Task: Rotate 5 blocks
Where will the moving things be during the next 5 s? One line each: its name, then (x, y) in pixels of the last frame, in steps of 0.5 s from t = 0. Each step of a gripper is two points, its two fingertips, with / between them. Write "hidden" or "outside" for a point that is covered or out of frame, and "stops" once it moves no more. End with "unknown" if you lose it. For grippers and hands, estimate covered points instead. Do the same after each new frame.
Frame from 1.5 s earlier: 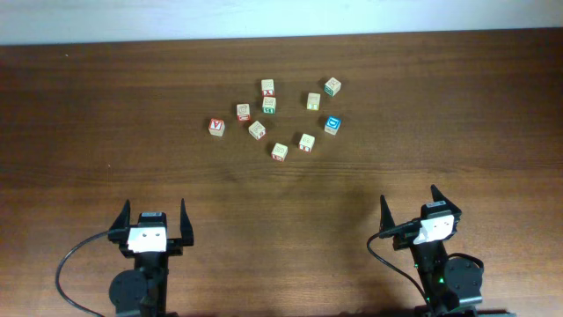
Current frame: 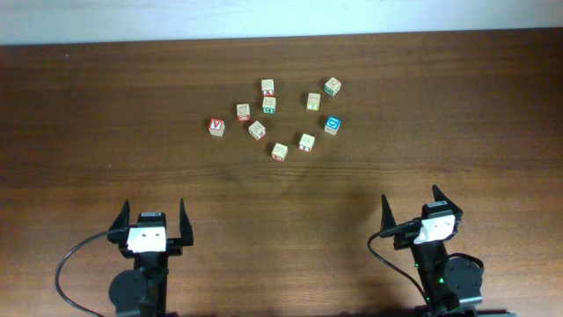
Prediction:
wooden block with red letter: (306, 143) (306, 143) (306, 143) (306, 143) (306, 143) (306, 143) (307, 144) (312, 149) (324, 164) (327, 177) (329, 189)
robot's left gripper: (129, 202)/(180, 201) (140, 178)/(191, 186) (151, 86)/(200, 108) (187, 84)/(229, 98) (154, 99)/(200, 100) (140, 103)/(187, 99) stops
robot's right gripper: (385, 196)/(431, 186) (384, 192)/(432, 179) (384, 163)/(435, 142) (325, 118)/(363, 99) (306, 122)/(332, 121) (296, 135)/(321, 137) (299, 135)/(318, 137) (308, 147)/(318, 147) (322, 167)/(330, 167) (322, 190)/(338, 190) (294, 138)/(316, 138)

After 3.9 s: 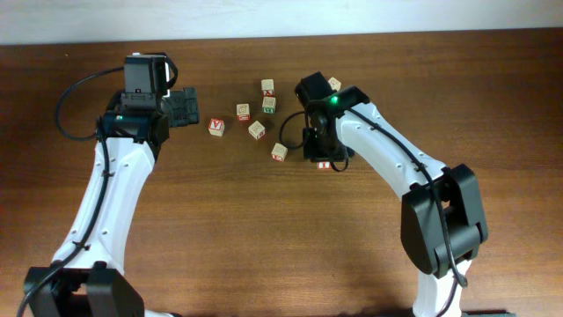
wooden block with red letter: (324, 161) (326, 174) (329, 187) (330, 192) (330, 192) (330, 192) (330, 192) (330, 192) (331, 192) (333, 192) (340, 191)
wooden block with red side: (279, 152) (279, 152) (279, 152) (279, 152) (280, 153) (291, 160) (307, 181) (314, 193) (316, 194) (318, 195) (326, 191)
robot's right gripper: (319, 157)/(327, 157) (325, 189)/(336, 189) (306, 161)/(328, 161) (268, 142)/(290, 144) (274, 145)/(292, 148) (285, 156)/(294, 156) (305, 180)/(314, 179) (307, 194)/(322, 191) (295, 183)/(311, 179) (295, 198)/(309, 194) (302, 191)/(317, 188)

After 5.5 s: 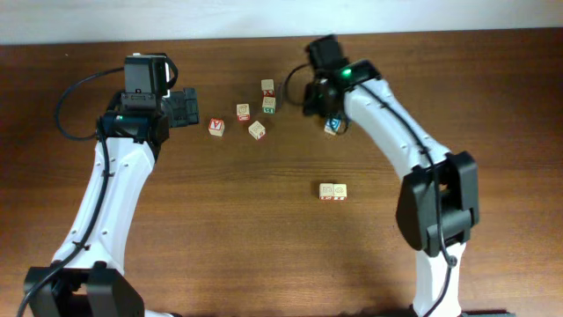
wooden block with blue top: (332, 125) (332, 128) (333, 130) (313, 153) (298, 174) (305, 185) (309, 192) stops
wooden block with yellow side: hidden (313, 101) (313, 101) hidden hidden hidden (313, 101) (313, 102) (310, 107) (302, 118) (294, 130)
robot's right gripper: (310, 107)/(334, 110) (320, 114)/(339, 119) (328, 130)/(343, 133) (323, 132)/(334, 132) (296, 183)/(307, 182) (303, 193)/(317, 192) (288, 141)/(305, 139) (303, 89)/(325, 88) (305, 97)/(320, 96) (306, 100)/(320, 99) (307, 108)/(317, 107)

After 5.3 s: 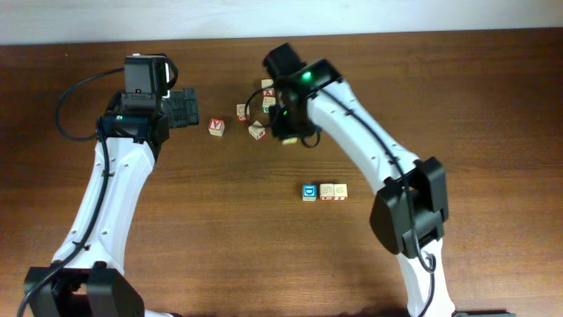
wooden block with yellow side: (289, 137) (289, 174) (292, 194) stops
wooden block with red number: (257, 130) hidden hidden hidden (257, 130) hidden hidden (269, 166) (274, 195) (279, 196) (279, 196)
robot's right gripper: (282, 136)/(292, 134) (283, 187)/(293, 185) (285, 196)/(299, 194) (258, 157)/(277, 154) (249, 110)/(269, 110) (248, 129)/(264, 116) (252, 129)/(260, 123) (267, 160)/(276, 157) (270, 190)/(277, 189) (269, 195)/(285, 191) (254, 196)/(261, 193)

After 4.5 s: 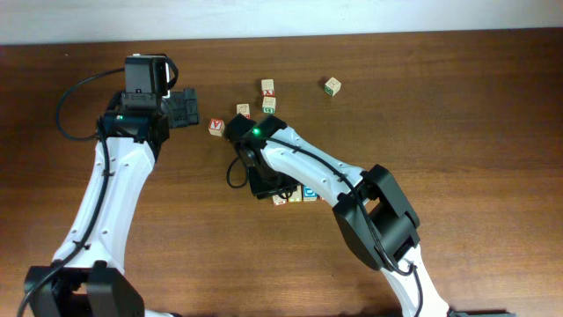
wooden block with red letter: hidden hidden hidden hidden (346, 191) (346, 191) (346, 191) (346, 191) (337, 194) (324, 194) (324, 194)
wooden block with red side: (326, 191) hidden hidden hidden (333, 191) (333, 191) (333, 191) (333, 191) (324, 194) (311, 194) (311, 194)
wooden block with blue top: (310, 192) hidden hidden hidden (319, 192) (319, 192) (319, 192) (319, 192) (311, 194) (297, 194) (297, 194)
wooden block with yellow side: (295, 194) (295, 194) (295, 194) (302, 193) (306, 193) (306, 193) (306, 193) (306, 193) (297, 193) (284, 194) (284, 194)
wooden block with red number: (279, 196) (279, 196) (281, 196) (288, 195) (293, 194) (293, 194) (293, 194) (293, 194) (284, 193) (271, 194) (271, 194)
robot's right gripper: (269, 195)/(285, 191) (254, 196)/(261, 193) (263, 201)/(270, 199) (271, 194)/(278, 192) (285, 169)/(293, 168) (355, 171)/(362, 171) (349, 183)/(353, 183) (359, 187)/(362, 187) (345, 192)/(348, 192) (333, 193)/(336, 193) (355, 158)/(368, 160)

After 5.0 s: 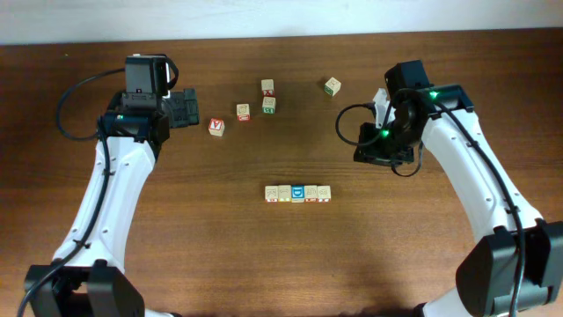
wooden block with red letter: (324, 194) (324, 194) (324, 194) (324, 194) (319, 193) (313, 193) (307, 192) stops
wooden block with red side: (311, 194) (311, 194) (311, 194) (311, 194) (306, 193) (300, 193) (294, 192) stops
wooden block with blue top: (297, 194) (297, 194) (297, 194) (297, 194) (292, 193) (286, 192) (281, 191) stops
wooden block with yellow side: (284, 194) (284, 194) (284, 194) (284, 194) (279, 193) (273, 192) (268, 191) stops
wooden block with red number: (271, 194) (271, 194) (271, 194) (271, 194) (266, 193) (261, 192) (256, 191) stops
robot's left gripper: (141, 105)/(187, 101) (214, 143)/(214, 143) (236, 166)/(236, 166) (249, 182)/(249, 182) (252, 178)/(252, 178) (252, 179)/(252, 179) (239, 175)/(239, 175) (241, 186)/(241, 186) (242, 190)/(242, 190) (243, 185)/(243, 185) (244, 185)/(244, 185)
robot's right gripper: (355, 158)/(368, 160) (353, 166)/(363, 167) (346, 184)/(353, 185) (335, 190)/(341, 190) (334, 195)/(337, 195) (327, 199)/(330, 200) (314, 193)/(315, 193) (311, 192)/(312, 192) (312, 192)/(312, 193) (312, 192)/(312, 193) (317, 190)/(317, 190)

